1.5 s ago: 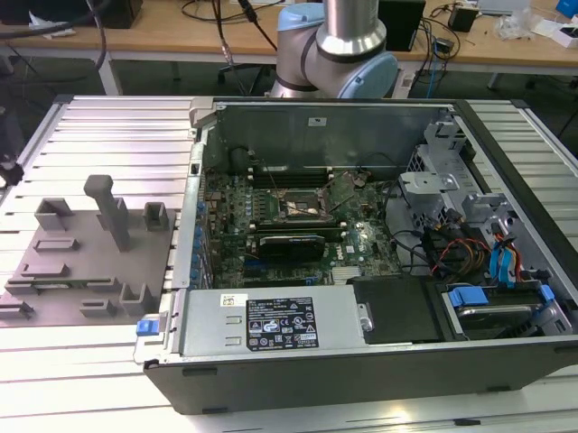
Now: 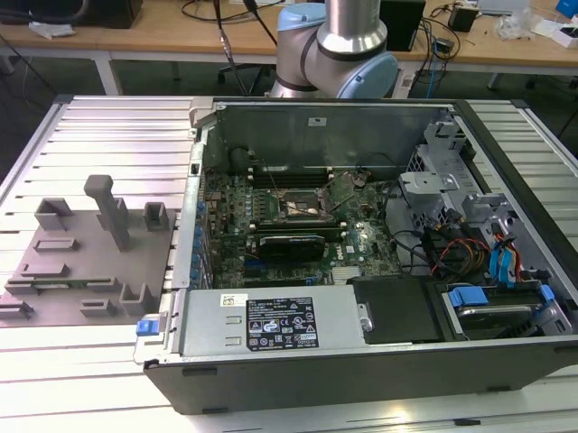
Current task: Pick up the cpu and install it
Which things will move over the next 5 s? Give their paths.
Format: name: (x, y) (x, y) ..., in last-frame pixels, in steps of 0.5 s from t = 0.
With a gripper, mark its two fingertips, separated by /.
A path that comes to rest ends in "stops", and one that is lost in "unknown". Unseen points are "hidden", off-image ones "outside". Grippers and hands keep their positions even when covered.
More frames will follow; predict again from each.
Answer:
silver CPU chip: hidden hidden hidden hidden hidden hidden (1, 108) (12, 108) (22, 108) (33, 108) (44, 107)
gripper: outside outside outside outside outside (11, 117)/outside (27, 117)/outside (42, 117)/outside (57, 117)/(12, 117) (69, 117)/(24, 117) (79, 117)/(35, 117)

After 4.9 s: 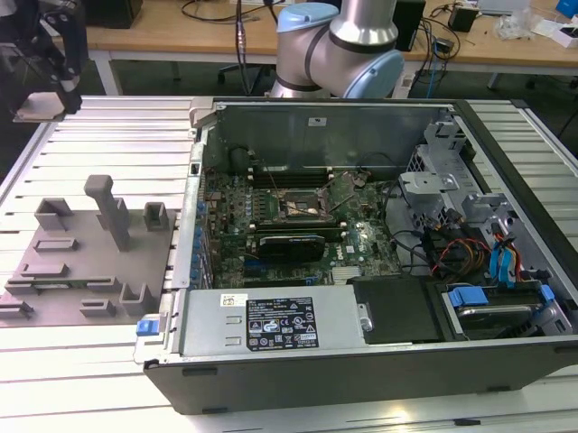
silver CPU chip: (42, 107) (55, 107) (68, 107) (81, 107) (94, 107) (109, 107) (125, 107) (138, 107) (150, 107) (163, 107) (175, 107)
gripper: (77, 117)/(33, 117) (91, 117)/(47, 117) (104, 116)/(60, 117) (115, 116)/(72, 117) (128, 116)/(85, 117) (140, 116)/(97, 117) (156, 116)/(113, 117) (173, 116)/(131, 117) (189, 116)/(147, 117) (205, 116)/(163, 117) (206, 116)/(164, 117)

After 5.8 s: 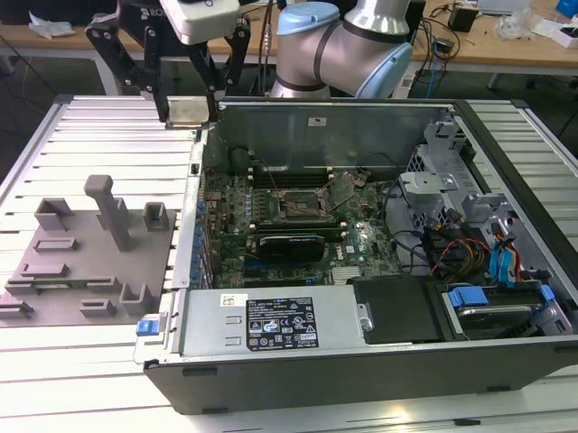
silver CPU chip: (189, 114) (197, 120) (207, 127) (218, 134) (232, 142) (246, 149) (260, 156) (269, 161) (278, 165) (287, 170) (290, 171)
gripper: (214, 124)/(173, 124) (222, 130)/(181, 130) (229, 135)/(189, 135) (239, 142)/(200, 142) (250, 148)/(213, 148) (264, 155)/(227, 155) (278, 163)/(243, 162) (292, 169)/(258, 169) (302, 174)/(268, 174) (305, 175)/(272, 175) (306, 175)/(274, 175)

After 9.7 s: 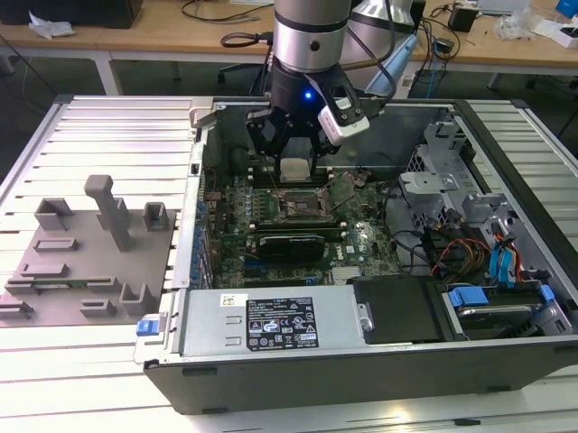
gripper: (309, 173)/(279, 174) (309, 174)/(280, 174) (310, 176)/(281, 172) (310, 177)/(281, 171) (310, 180)/(283, 170) (310, 181)/(285, 169) (309, 183)/(286, 169) (308, 184)/(288, 168) (308, 185)/(289, 168) stops

